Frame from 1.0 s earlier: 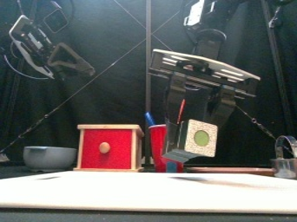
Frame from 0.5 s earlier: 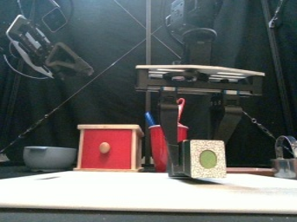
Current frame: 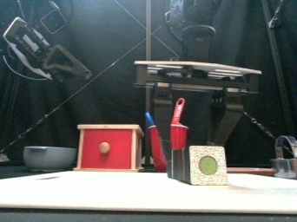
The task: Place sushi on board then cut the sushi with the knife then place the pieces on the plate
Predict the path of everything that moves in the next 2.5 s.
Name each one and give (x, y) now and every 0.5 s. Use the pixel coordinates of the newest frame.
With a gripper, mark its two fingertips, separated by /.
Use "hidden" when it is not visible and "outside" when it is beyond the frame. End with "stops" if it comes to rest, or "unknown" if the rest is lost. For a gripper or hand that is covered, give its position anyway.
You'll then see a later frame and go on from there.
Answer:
left gripper: (90, 76)/(61, 81) (89, 69)/(60, 76) (89, 64)/(60, 74) (89, 65)/(60, 75) (89, 67)/(59, 77) (87, 71)/(57, 80)
right gripper: (169, 169)/(207, 169) (179, 102)/(207, 111) (189, 70)/(203, 82) (190, 74)/(197, 84) (185, 89)/(189, 95) (177, 104)/(182, 105)

